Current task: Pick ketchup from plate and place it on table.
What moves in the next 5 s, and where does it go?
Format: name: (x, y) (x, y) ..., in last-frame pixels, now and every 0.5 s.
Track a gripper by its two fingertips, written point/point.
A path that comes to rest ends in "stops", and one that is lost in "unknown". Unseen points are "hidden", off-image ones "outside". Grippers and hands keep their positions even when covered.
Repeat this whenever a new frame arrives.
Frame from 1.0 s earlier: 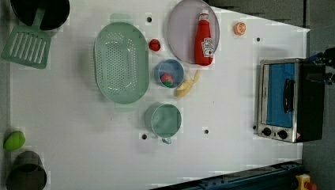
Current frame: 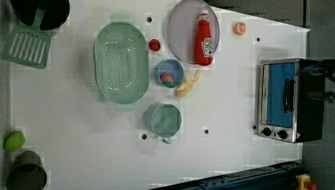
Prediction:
red ketchup bottle: (204, 39) (204, 39) (204, 39) (204, 39) (204, 40) (202, 39) (203, 40) (205, 39) (230, 36) (280, 39) (286, 68)
black two-finger gripper: (301, 70)/(307, 96) (254, 72)/(269, 88) (229, 60)/(247, 70) (219, 39)/(237, 45) (197, 45)/(213, 49) (189, 45)/(205, 47) (193, 39)/(205, 42) (195, 39)/(206, 41) (218, 34)/(231, 37) (267, 35)/(281, 38) (274, 64)/(287, 68)

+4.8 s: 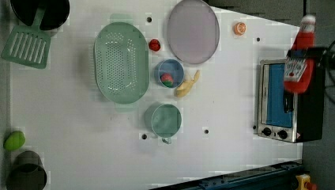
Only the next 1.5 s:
red ketchup bottle: (300, 58) (265, 83) (233, 107) (222, 106)
black two-finger gripper: (287, 54)/(300, 58) (254, 80)/(267, 83) (223, 103)/(236, 106) (222, 98)/(236, 103)

